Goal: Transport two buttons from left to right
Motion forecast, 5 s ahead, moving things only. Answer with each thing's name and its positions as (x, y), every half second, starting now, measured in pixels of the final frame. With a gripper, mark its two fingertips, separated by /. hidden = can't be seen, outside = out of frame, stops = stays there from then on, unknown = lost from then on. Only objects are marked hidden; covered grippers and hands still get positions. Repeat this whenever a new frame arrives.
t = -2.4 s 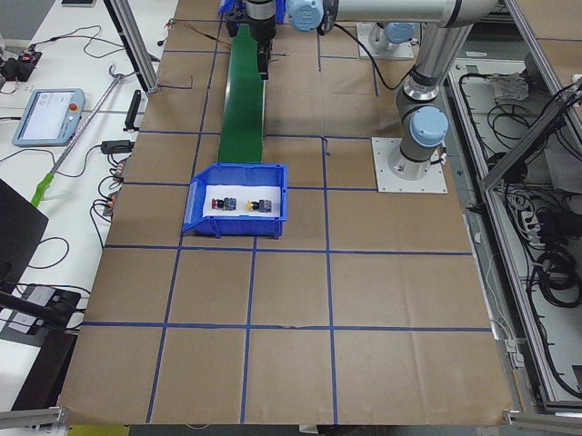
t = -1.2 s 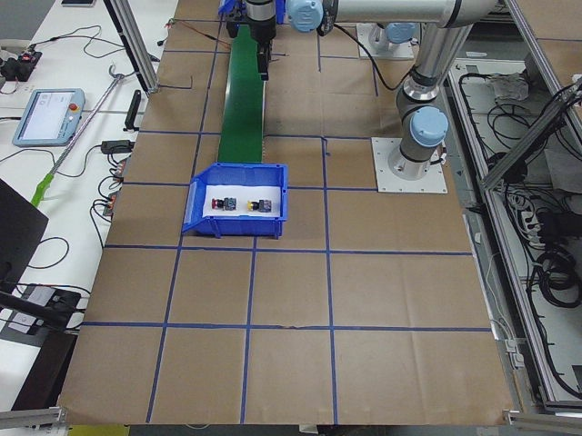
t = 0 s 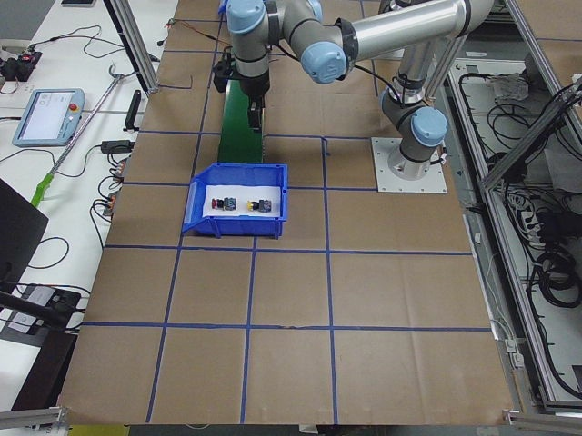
yellow push button: (259, 206) (259, 206) (259, 206) (259, 206) (259, 206) (259, 206) (258, 205) (256, 200) (253, 192) (245, 173) (238, 153)
robot's left gripper: (258, 136)/(261, 112) (257, 170)/(258, 145) (253, 189)/(254, 165) (254, 205)/(255, 181) (256, 213)/(258, 191) (260, 215)/(262, 193) (261, 215)/(262, 195) (260, 210)/(260, 200) (255, 201)/(256, 191) (252, 185)/(252, 174) (242, 163)/(243, 153)

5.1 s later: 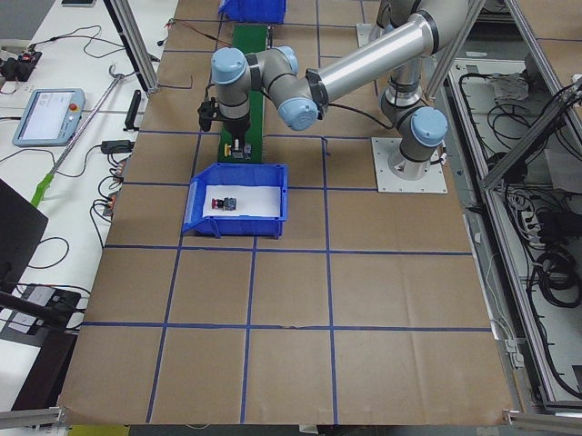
yellow push button: (237, 151) (241, 123) (241, 127) (240, 131) (240, 130) (240, 126) (241, 122) (241, 119) hidden hidden (242, 105)
robot's left gripper: (241, 159)/(242, 148) (244, 128)/(245, 119) (245, 136)/(246, 127) (242, 141)/(244, 132) (236, 139)/(239, 121) (238, 123)/(241, 105) (231, 122)/(234, 102) (227, 153)/(230, 132) (230, 189)/(232, 166) (226, 204)/(228, 181) (226, 213)/(228, 190)

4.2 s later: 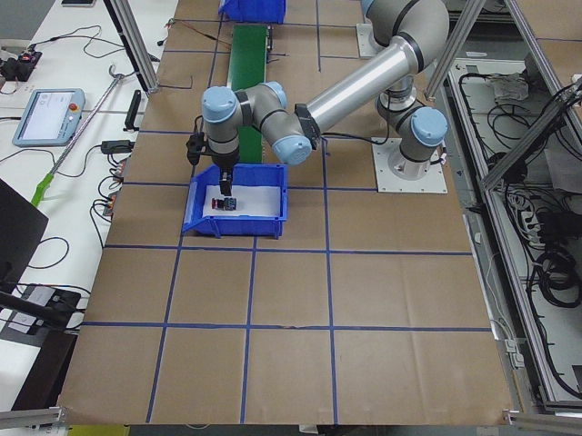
yellow push button: hidden hidden (242, 105) (243, 102) hidden hidden hidden (244, 86) (244, 85) hidden hidden
red push button: (224, 203) (224, 203) (224, 203) (224, 203) (222, 198) (220, 190) (219, 181) (225, 157) (235, 135) (239, 130) (239, 132)
robot's left gripper: (228, 195)/(230, 172) (226, 208)/(228, 186) (227, 213)/(229, 191) (228, 215)/(230, 193) (227, 215)/(228, 197) (223, 209)/(224, 198) (221, 191)/(223, 180) (226, 169)/(227, 158) (238, 140)/(240, 131) (240, 130)/(242, 121) (242, 134)/(244, 125)

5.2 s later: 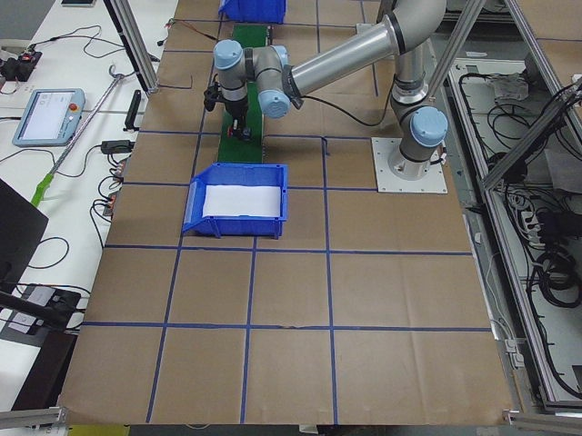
red push button: (239, 133) (239, 137) (239, 138) (240, 134) (240, 129) (241, 125) (241, 121) (242, 117) (242, 113) (242, 109) (242, 104)
robot's left gripper: (242, 139)/(243, 130) (242, 145)/(243, 136) (238, 147)/(241, 132) (239, 134)/(242, 115) (251, 110)/(254, 91) (263, 92)/(266, 74) stops
robot's right gripper: outside outside outside outside outside (253, 1)/outside (241, 8)/outside (239, 18)/(238, 5) (240, 25)/(240, 12) (241, 31)/(241, 18) (246, 38)/(246, 26)

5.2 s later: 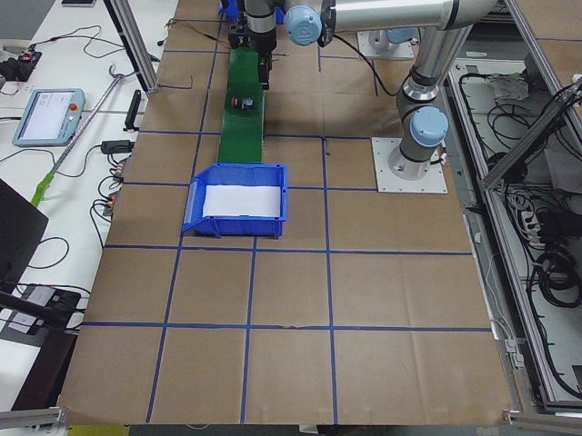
red push button: (242, 103) (243, 100) (243, 96) (243, 92) (243, 89) (244, 86) (244, 83) (244, 79) (245, 76) (245, 73) (245, 69)
robot's right gripper: (247, 40)/(247, 28) (248, 45)/(248, 32) (247, 37)/(248, 30) (243, 2)/outside outside outside outside (270, 2)/outside (271, 5)/outside (270, 4)/outside outside

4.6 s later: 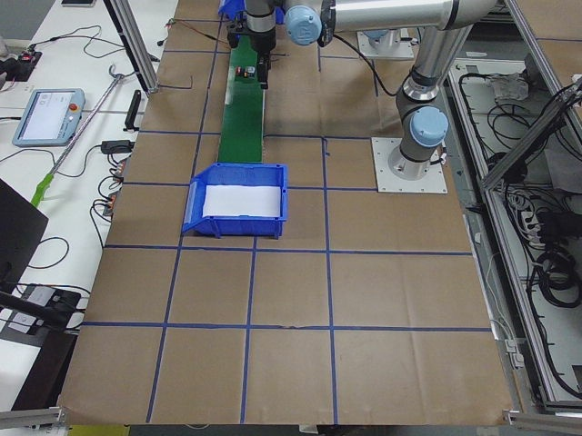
red push button: (245, 72) (245, 69) (245, 66) (246, 62) (246, 59) (246, 55) (247, 52) (247, 49) (247, 45) (247, 43) hidden
robot's right gripper: (270, 3)/outside outside outside outside (268, 8)/outside (272, 12)/(274, 0) (271, 17)/(273, 5) (267, 25)/(270, 13) (261, 32)/(263, 21) (254, 40)/(257, 29) (252, 45)/(254, 33)

